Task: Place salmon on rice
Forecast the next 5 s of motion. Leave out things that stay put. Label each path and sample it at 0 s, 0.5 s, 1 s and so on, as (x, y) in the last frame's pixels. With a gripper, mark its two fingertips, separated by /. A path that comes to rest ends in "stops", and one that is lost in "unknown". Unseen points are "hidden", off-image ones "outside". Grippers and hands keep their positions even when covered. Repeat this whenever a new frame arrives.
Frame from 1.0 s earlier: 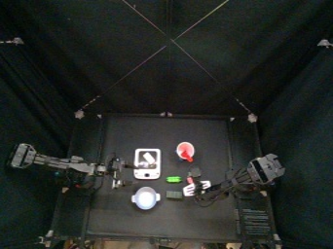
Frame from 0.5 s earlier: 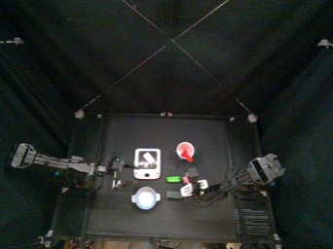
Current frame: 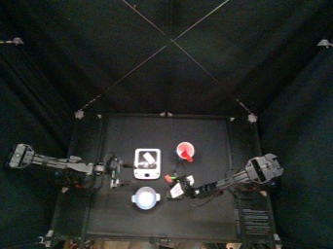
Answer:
salmon slice: (169, 179) (152, 165) (150, 155) (150, 153) (149, 154) (148, 153) stops
robot's right gripper: (168, 184)/(173, 180) (152, 170)/(157, 166) (147, 160)/(153, 157) (148, 157)/(154, 153) (146, 159)/(152, 155) (146, 158)/(151, 154) (144, 159)/(150, 155) (145, 159)/(150, 155) (145, 159)/(150, 155) (144, 159)/(151, 154) (144, 157)/(151, 152)

